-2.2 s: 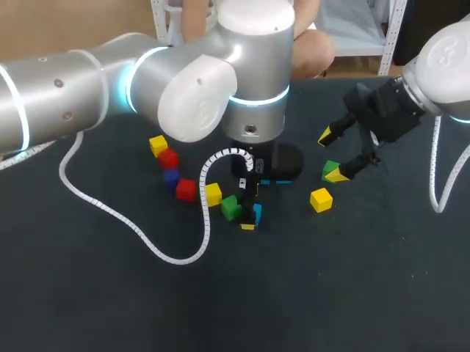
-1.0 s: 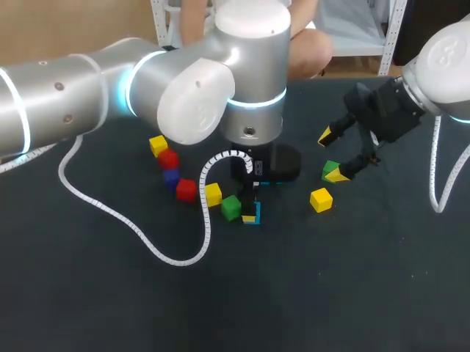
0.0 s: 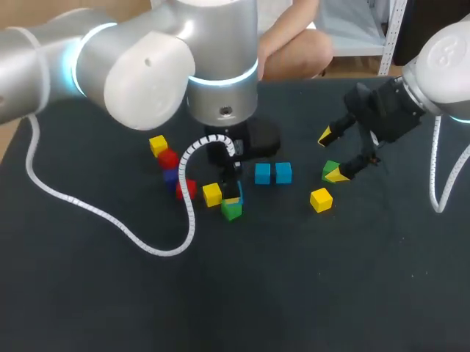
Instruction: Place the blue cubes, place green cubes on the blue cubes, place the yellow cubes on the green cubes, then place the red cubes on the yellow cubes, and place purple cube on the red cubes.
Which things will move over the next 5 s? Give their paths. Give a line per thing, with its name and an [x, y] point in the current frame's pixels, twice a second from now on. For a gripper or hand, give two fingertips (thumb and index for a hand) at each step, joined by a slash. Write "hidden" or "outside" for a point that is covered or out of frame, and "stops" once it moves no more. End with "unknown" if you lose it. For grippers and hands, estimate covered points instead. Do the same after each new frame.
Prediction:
blue cube: [234, 194] [233, 180] [234, 175] [235, 171] [235, 169] [236, 168] [236, 168] [237, 174] [237, 171] [238, 175] [240, 176]
robot's left gripper: [229, 187]/[231, 199] [228, 173]/[231, 184] [230, 169]/[233, 181] [230, 169]/[233, 180] [236, 164]/[239, 176] [224, 164]/[228, 176] [232, 163]/[235, 174] [233, 169]/[237, 179] [231, 166]/[234, 176] [236, 171]/[240, 181] [235, 168]/[239, 178]

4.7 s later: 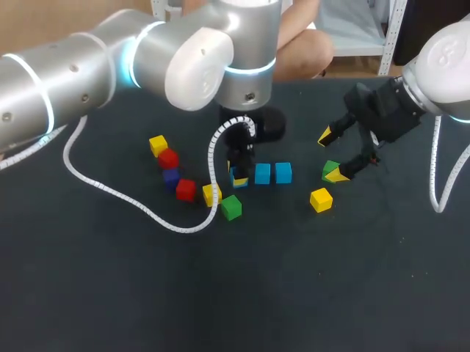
hand on the right: outside outside outside outside outside outside outside outside [269, 66]/[278, 81] [267, 51]/[276, 66] [264, 40]/[272, 56]

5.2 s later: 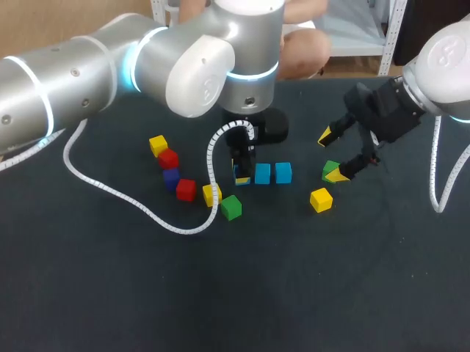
hand on the right: [263, 40]/[271, 56] [264, 38]/[273, 54] [264, 38]/[272, 54] outside outside [262, 43]/[270, 59] [262, 54]/[269, 70] [256, 75]/[263, 87] [249, 78]/[257, 88] [243, 80]/[251, 89] [239, 81]/[248, 89]
robot's left gripper: [238, 169]/[241, 180] [239, 172]/[242, 182] [237, 168]/[239, 179] [238, 168]/[240, 179] [238, 169]/[240, 180] [233, 158]/[241, 188] [227, 145]/[234, 177] [233, 144]/[240, 179] [232, 142]/[239, 181] [227, 148]/[235, 189] [224, 154]/[230, 197]

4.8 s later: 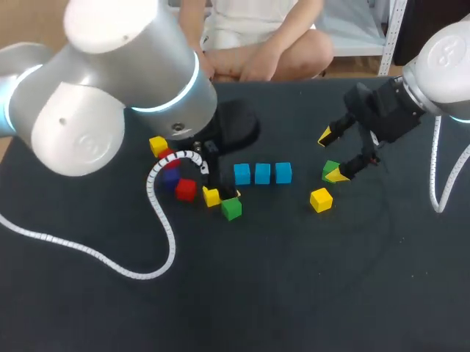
robot's left gripper: [226, 151]/[233, 193] [221, 156]/[227, 198] [223, 158]/[227, 199] [223, 154]/[227, 196] [195, 147]/[199, 188] [200, 147]/[204, 189] stops
robot's right gripper: [329, 177]/[323, 145] [329, 177]/[323, 145] [329, 177]/[323, 145] [329, 177]/[323, 145] [329, 177]/[323, 145] [329, 177]/[323, 145] [329, 177]/[322, 144] [333, 165]/[328, 133] [341, 165]/[341, 135] [339, 172]/[340, 142] [339, 173]/[341, 143]

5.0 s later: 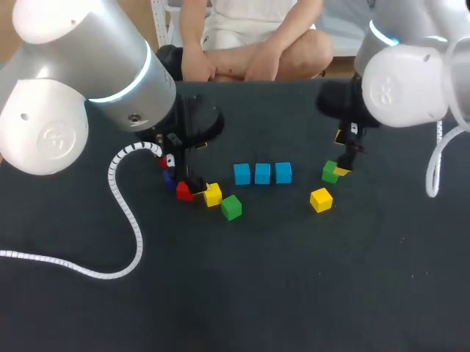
green cube: [331, 172] [331, 172] [331, 172] [331, 172] [331, 172] [331, 172] [331, 170] [332, 164] [333, 157] [327, 155] [317, 155]
hand on the right: [245, 81]/[252, 89] [245, 81]/[252, 89] [245, 81]/[252, 89] [244, 81]/[251, 89] [243, 81]/[250, 89] [243, 81]/[250, 89] [240, 81]/[247, 89] [241, 85]/[248, 94] [242, 90]/[248, 99] [239, 87]/[246, 97] [241, 82]/[249, 91]
robot's right gripper: [339, 173]/[341, 143] [335, 172]/[338, 144] [329, 174]/[333, 149] [331, 179]/[333, 154] [329, 180]/[333, 156] [333, 180]/[337, 156] [332, 181]/[335, 158] [332, 174]/[333, 165] [334, 166]/[332, 157] [327, 160]/[325, 150] [320, 165]/[317, 154]

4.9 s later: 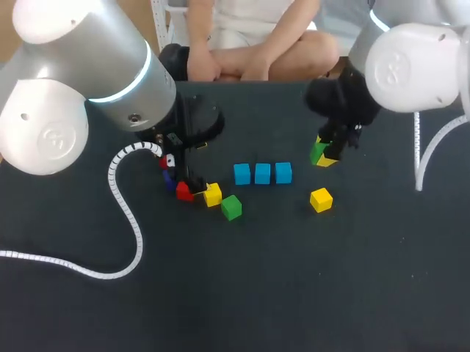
green cube: [320, 155] [304, 158] [291, 158] [282, 158] [279, 160] [277, 161] stops
hand on the right: [239, 83]/[247, 92] [248, 76]/[258, 84] [248, 65]/[258, 81] outside outside outside outside outside outside outside outside
robot's right gripper: [322, 164]/[319, 153] [306, 167]/[302, 156] [292, 167]/[289, 157] [285, 167]/[281, 156] [282, 171]/[279, 161] [279, 170]/[277, 160] stops

